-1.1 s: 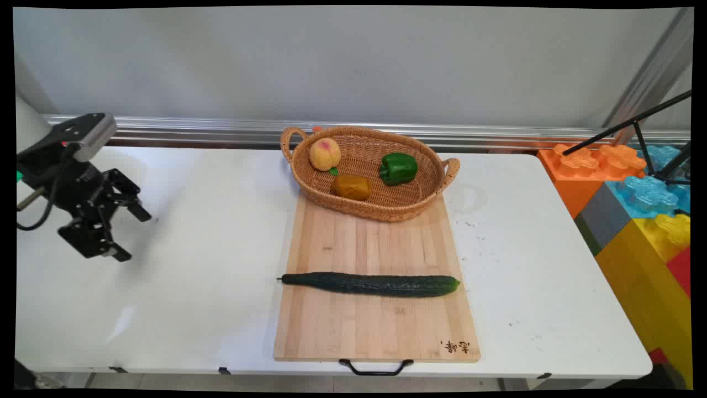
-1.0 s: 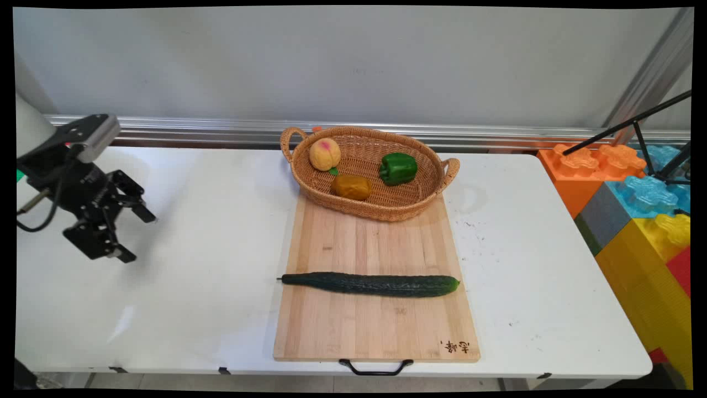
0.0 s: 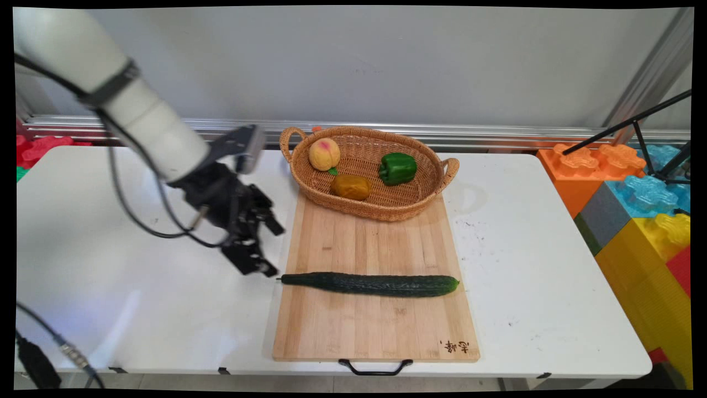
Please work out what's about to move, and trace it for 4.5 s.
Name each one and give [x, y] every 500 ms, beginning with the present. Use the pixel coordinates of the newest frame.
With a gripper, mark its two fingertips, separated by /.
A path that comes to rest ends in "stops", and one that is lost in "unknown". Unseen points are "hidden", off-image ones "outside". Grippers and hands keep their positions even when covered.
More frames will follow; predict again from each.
long green cucumber: [372, 285] [372, 285] [372, 285] [372, 285] [375, 275] [379, 255] [380, 207] [376, 166] [373, 166] [373, 172]
black robot gripper: [274, 273]/[281, 231] [330, 289]/[333, 248] [366, 300]/[366, 259] [388, 304]/[385, 267] [398, 291]/[394, 264] [402, 270]/[400, 250] [402, 221]/[400, 205] [396, 182]/[397, 167] [388, 182]/[392, 166] [382, 185]/[387, 169]

